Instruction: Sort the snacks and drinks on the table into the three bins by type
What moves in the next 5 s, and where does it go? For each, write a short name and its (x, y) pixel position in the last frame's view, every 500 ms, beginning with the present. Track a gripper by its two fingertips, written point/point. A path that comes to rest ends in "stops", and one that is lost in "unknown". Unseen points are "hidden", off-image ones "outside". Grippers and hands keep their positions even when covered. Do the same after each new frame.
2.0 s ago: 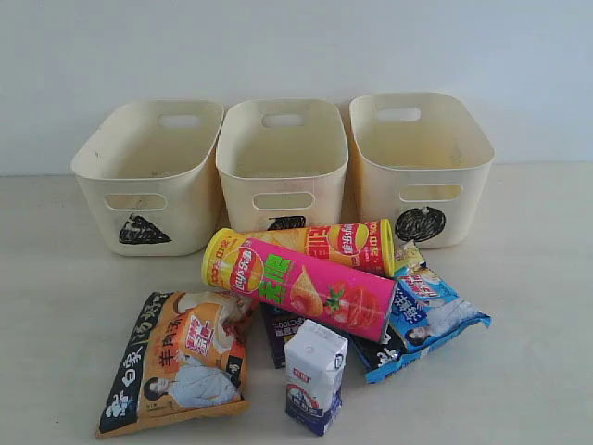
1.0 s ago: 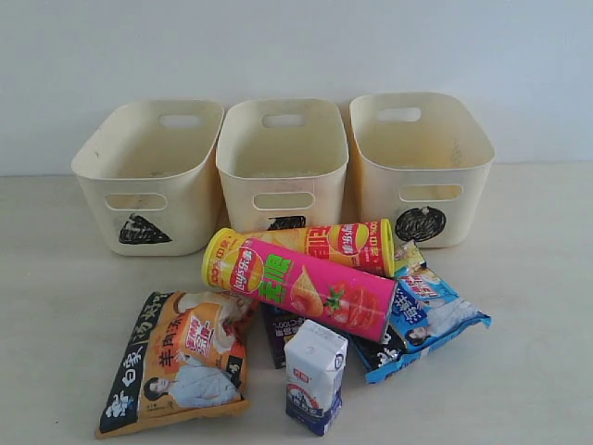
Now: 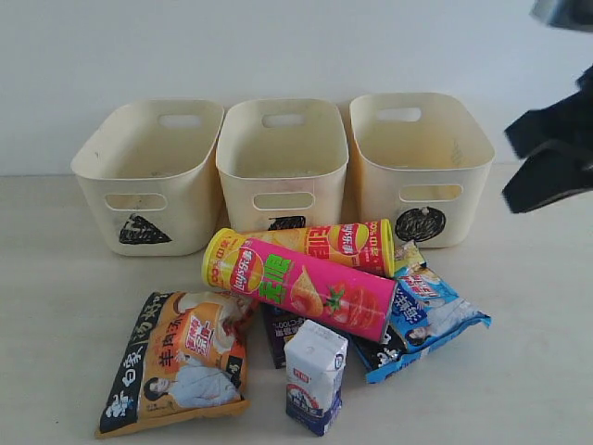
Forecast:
white and blue milk carton: (315, 377) (315, 377) (315, 377) (318, 382) (320, 373) (300, 264) (310, 108) (307, 138) (303, 183) (300, 191) (296, 200)
robot's right gripper: (504, 209)/(504, 209) (341, 313)/(392, 286) (303, 376)/(364, 321) (283, 385)/(342, 339) (298, 388)/(333, 359) (257, 259)/(295, 234) (302, 68)/(340, 59) (287, 119)/(318, 112) (274, 126)/(322, 115) (353, 103)/(353, 103) (417, 80)/(417, 80)

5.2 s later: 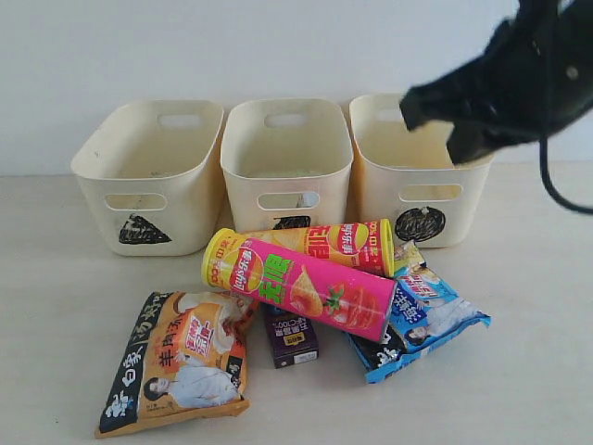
blue noodle packet: (415, 315) (415, 315) (415, 315) (415, 315) (420, 307) (431, 287) (448, 262) (480, 192) (508, 89) (503, 68) (480, 107)
pink chip can: (299, 285) (299, 285) (299, 285) (299, 285) (301, 285) (306, 286) (311, 283) (315, 279) stops
yellow chip can: (310, 251) (310, 251) (310, 251) (310, 251) (310, 249) (310, 243) (306, 249) (301, 259) stops
robot's right gripper: (458, 155)/(458, 155) (505, 263)/(517, 272) (455, 287)/(490, 333) (435, 279)/(456, 327) (410, 289)/(431, 330) (438, 296)/(439, 296) (469, 240)/(470, 241) (488, 181)/(488, 181) (548, 19)/(549, 20) (499, 33)/(499, 33) (451, 87)/(458, 91)

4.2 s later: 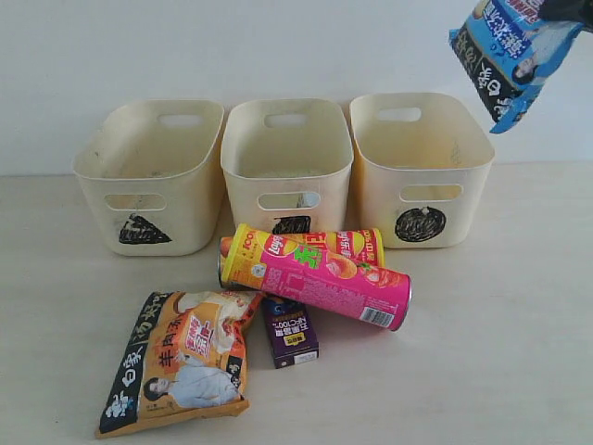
blue noodle packet: (517, 44) (494, 84) (471, 123) (448, 162) stops
robot's right gripper: (539, 8)/(540, 9) (459, 58)/(459, 58) (438, 81)/(469, 99) (455, 71)/(455, 71) (424, 122)/(424, 122) (299, 289)/(299, 289) (222, 352)/(284, 388) (214, 369)/(272, 419) (203, 383)/(260, 431) (176, 364)/(231, 410) (162, 352)/(213, 396)

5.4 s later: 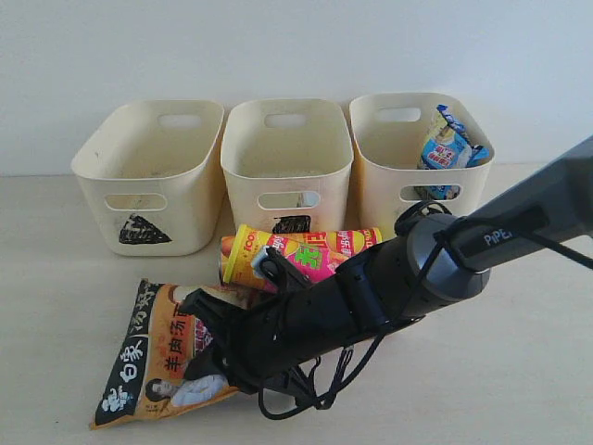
orange noodle packet: (175, 352) (172, 355) (161, 358) (150, 361) (148, 364) (145, 365) (144, 366) (147, 367) (143, 358) (115, 308) (223, 186)
pink chip can: (317, 277) (320, 274) (325, 283) (330, 289) (333, 285) (332, 276) (334, 271) (340, 273) (345, 279) (346, 304) (346, 294)
robot's right gripper: (192, 375)/(202, 383) (186, 365)/(186, 366) (159, 337)/(159, 337) (181, 375)/(181, 375) (179, 370)/(210, 391) (139, 342)/(183, 383) (145, 328)/(189, 371) (171, 341)/(188, 357) (159, 327)/(166, 332) (134, 275)/(140, 279) (205, 140)/(210, 146)

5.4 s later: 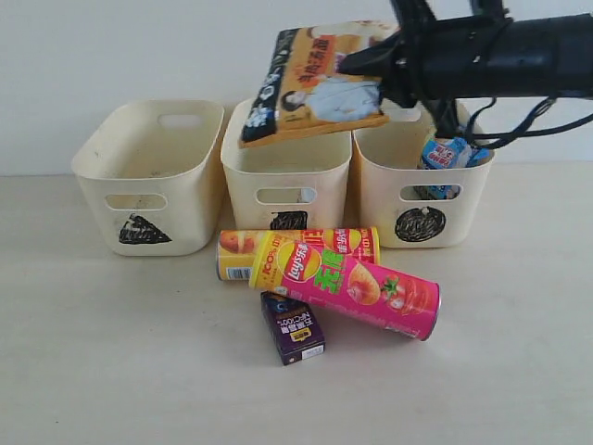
orange noodle packet: (317, 83) (348, 109) (379, 135) (410, 161) stops
robot's right gripper: (345, 64)/(348, 70) (470, 86)/(473, 88) (458, 85)/(460, 86) (424, 102)/(458, 125) (459, 78)/(459, 78) (550, 126)/(550, 126) outside outside outside outside outside

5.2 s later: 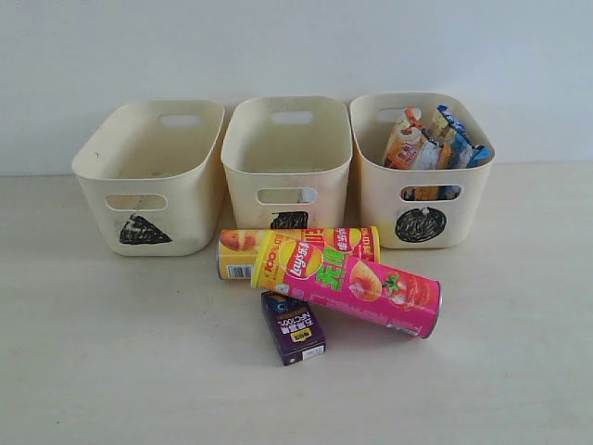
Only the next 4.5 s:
pink chip can: (345, 285) (345, 285) (345, 285) (345, 285) (347, 293) (356, 271) (347, 181) (116, 39) (98, 63) (134, 75)
robot's left gripper: outside (88, 120)/(90, 123) (290, 225)/(299, 250) (331, 242)/(339, 312) (356, 267)/(356, 332) (355, 263)/(354, 318) (348, 172)/(362, 234) outside/(186, 11) (94, 58)/(144, 45) (128, 84)/(173, 75)

